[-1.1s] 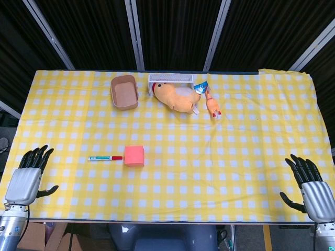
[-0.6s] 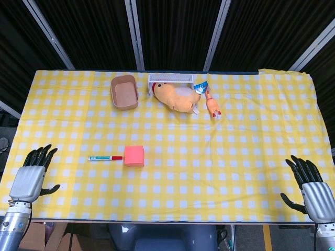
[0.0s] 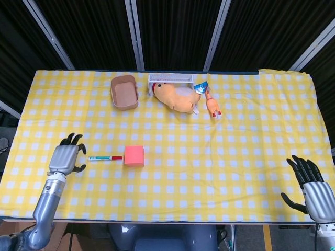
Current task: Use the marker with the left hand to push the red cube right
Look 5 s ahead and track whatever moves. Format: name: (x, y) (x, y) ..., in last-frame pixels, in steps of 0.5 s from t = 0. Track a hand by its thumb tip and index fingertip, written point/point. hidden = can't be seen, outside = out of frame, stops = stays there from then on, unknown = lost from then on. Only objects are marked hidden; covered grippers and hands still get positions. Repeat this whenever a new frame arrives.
marker with red cap: (105, 158) (105, 158) (105, 159) (104, 159) (101, 157) (102, 157) (121, 157) (137, 157) (140, 157) (143, 157) (156, 158)
red cube: (134, 156) (134, 156) (134, 156) (134, 156) (134, 156) (136, 156) (148, 157) (164, 158) (168, 158) (172, 159) (182, 160)
left robot hand: (85, 165)/(85, 153) (96, 160)/(97, 153) (100, 160)/(100, 155) (101, 161)/(101, 156) (97, 159)/(98, 155) (98, 159)/(99, 155) (119, 159)/(119, 155) (134, 159)/(135, 155) (136, 159)/(137, 154) (139, 159)/(140, 155) (152, 160)/(153, 156)

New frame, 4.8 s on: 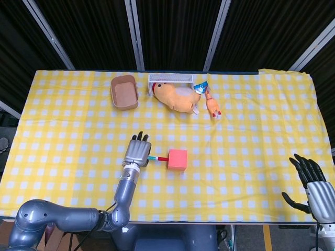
marker with red cap: (151, 158) (163, 159) (171, 161) (171, 160) (180, 160) (178, 159) (166, 157) (140, 156) (110, 159) (109, 155) (109, 153)
red cube: (177, 159) (189, 160) (197, 162) (197, 162) (205, 162) stops
left robot hand: (147, 160)/(148, 155) (159, 161)/(160, 156) (166, 163)/(168, 157) (167, 162)/(169, 157) (176, 162)/(178, 156) (175, 162)/(176, 156) (163, 159)/(164, 153) (136, 158)/(138, 153) (104, 163)/(105, 154) (95, 168)/(96, 143) (90, 171)/(91, 136)

